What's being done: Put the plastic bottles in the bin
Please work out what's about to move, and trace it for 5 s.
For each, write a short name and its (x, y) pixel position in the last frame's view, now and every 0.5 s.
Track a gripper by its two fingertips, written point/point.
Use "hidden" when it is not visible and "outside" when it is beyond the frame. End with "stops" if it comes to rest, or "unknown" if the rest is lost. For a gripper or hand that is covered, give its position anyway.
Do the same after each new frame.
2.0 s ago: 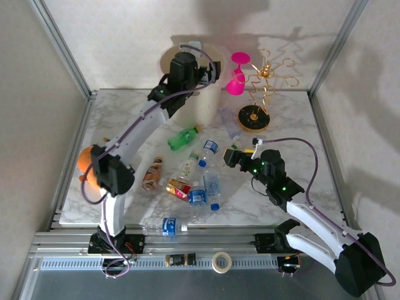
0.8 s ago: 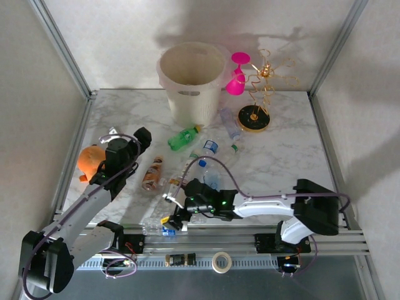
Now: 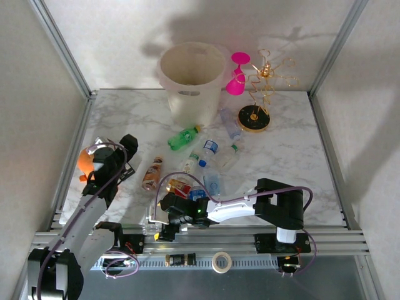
clear water bottle with blue label and white cap: (164, 227) (164, 227) (168, 200) (186, 138) (197, 78) (196, 53) (192, 56) hidden hidden hidden hidden
robot's left gripper: (117, 152)/(130, 137) (118, 152)/(130, 137) (116, 150)/(127, 135) (121, 147)/(132, 133) (136, 149)/(149, 139) (144, 154)/(158, 145) (142, 152)/(156, 142) (140, 155)/(154, 145) (140, 156)/(154, 146) (141, 157)/(156, 147) (141, 163)/(158, 154)
robot's right gripper: (156, 236)/(157, 213) (158, 234)/(159, 219) (158, 208)/(161, 195) (175, 140)/(184, 131) (188, 75)/(200, 70) (187, 48)/(199, 44) (182, 57)/(194, 54) (178, 58)/(196, 52) (179, 61)/(200, 52) (186, 110)/(205, 99) (197, 136)/(217, 133)

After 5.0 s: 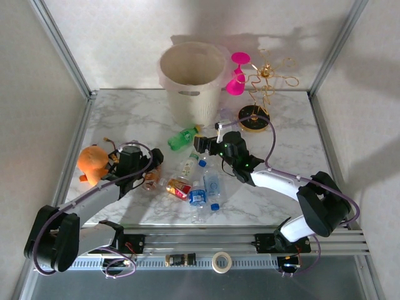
bottle with brown label: (152, 174) (152, 174) (152, 174) (152, 174) (151, 151) (155, 105) (174, 66) (192, 59) hidden hidden hidden
robot's left gripper: (141, 163)/(158, 154) (142, 172)/(161, 164) (144, 177)/(163, 171) (145, 174)/(159, 170) (144, 160)/(156, 155) (147, 109)/(159, 104) (173, 67)/(184, 64) (190, 58)/(201, 55) (190, 65)/(207, 61) (188, 66)/(206, 63) (172, 103)/(190, 101)
robot's right gripper: (197, 136)/(217, 133) (198, 135)/(218, 133) (199, 135)/(218, 133) (200, 136)/(220, 135) (203, 138)/(223, 137) (208, 138)/(228, 137) (214, 139)/(235, 139) (219, 142)/(239, 142) (222, 142)/(243, 143) (226, 144)/(247, 146) (227, 135)/(248, 136)

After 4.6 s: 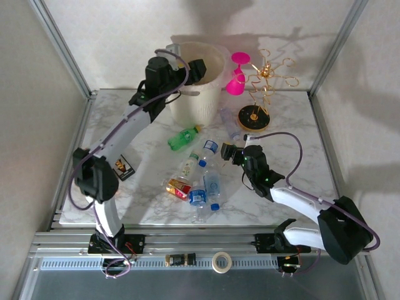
clear unlabelled bluish bottle: (230, 124) (229, 124) (228, 124) (228, 124) (228, 124) (232, 129) (236, 127) (238, 108) (231, 67) (202, 49) (191, 62)
robot's left gripper: (186, 66)/(204, 63) (169, 116)/(186, 114) (162, 151)/(176, 144) (164, 155)/(178, 147) (165, 155)/(178, 147) (165, 154)/(179, 146) (164, 151)/(178, 144) (163, 144)/(177, 137) (148, 151)/(162, 143) (142, 156)/(157, 149) (141, 158)/(157, 151)
robot's right gripper: (227, 144)/(247, 146) (227, 131)/(247, 132) (221, 124)/(240, 121) (223, 127)/(240, 123) (225, 128)/(236, 125) (229, 133)/(238, 131) (233, 134)/(242, 132) (234, 116)/(243, 114) (225, 76)/(234, 74) (198, 55)/(206, 54) (186, 65)/(200, 63)

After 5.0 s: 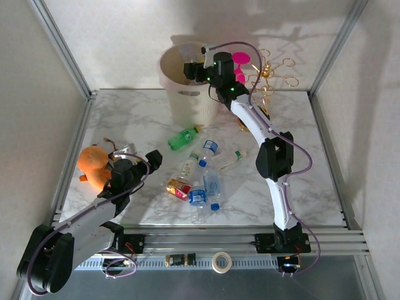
clear unlabelled bluish bottle: (191, 62) (191, 73) (191, 81) stops
green bottle with yellow cap: (184, 137) (184, 137) (184, 137) (185, 136) (186, 135) (190, 135) (194, 135) (196, 140) (195, 138) stops
robot's left gripper: (141, 158)/(157, 151) (142, 159)/(158, 152) (149, 146)/(166, 141) (162, 137)/(180, 135) (168, 135)/(187, 136) (176, 137)/(194, 138) (178, 143)/(196, 143) (182, 131)/(200, 133) (184, 135)/(201, 140) (184, 137)/(201, 141) (188, 142)/(198, 144)
robot's right gripper: (186, 65)/(199, 63) (184, 62)/(204, 58) (204, 82)/(225, 76) (222, 125)/(243, 123) (225, 130)/(246, 130) (226, 130)/(247, 130) (227, 132)/(248, 132) stops

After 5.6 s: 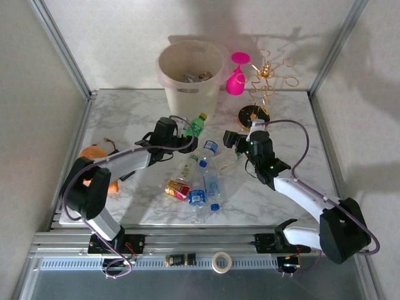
green bottle with yellow cap: (194, 129) (191, 106) (189, 64) (188, 59) (189, 74) hidden hidden (180, 84) stops
robot's left gripper: (185, 138)/(196, 141) (184, 117)/(196, 119) (183, 74)/(196, 73) (182, 66)/(196, 64) (182, 68)/(203, 65) (175, 74)/(196, 74) (161, 122)/(178, 119) (160, 145)/(175, 138) (158, 143)/(172, 135) (154, 143)/(169, 135) (152, 144)/(167, 135)
robot's right gripper: (228, 132)/(249, 135) (227, 135)/(247, 138) (230, 136)/(250, 140) (233, 137)/(253, 141) (233, 138)/(253, 142) (231, 144)/(249, 153) (225, 153)/(241, 164) (218, 150)/(233, 161) (220, 151)/(234, 161) (226, 157)/(242, 167) (229, 158)/(240, 165)

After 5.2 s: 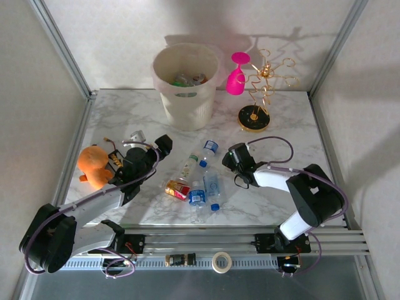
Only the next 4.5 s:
clear bottle with green neck band: (234, 160) (234, 136) (216, 84) (193, 53) (186, 58) (181, 72) stops
robot's left gripper: (152, 145)/(167, 136) (150, 147)/(164, 138) (147, 151)/(161, 141) (143, 152)/(158, 143) (144, 156)/(159, 147) (147, 157)/(162, 149) (161, 155)/(177, 149) (173, 166)/(191, 165) (182, 165)/(202, 168) (179, 168)/(199, 171)
robot's right gripper: (228, 159)/(239, 165) (224, 138)/(235, 141) (207, 90)/(219, 90) (186, 58)/(199, 57) (179, 59)/(192, 58) (175, 58)/(197, 54) (197, 81)/(220, 76) (223, 126)/(244, 127) (228, 144)/(246, 152) (228, 143)/(246, 152)

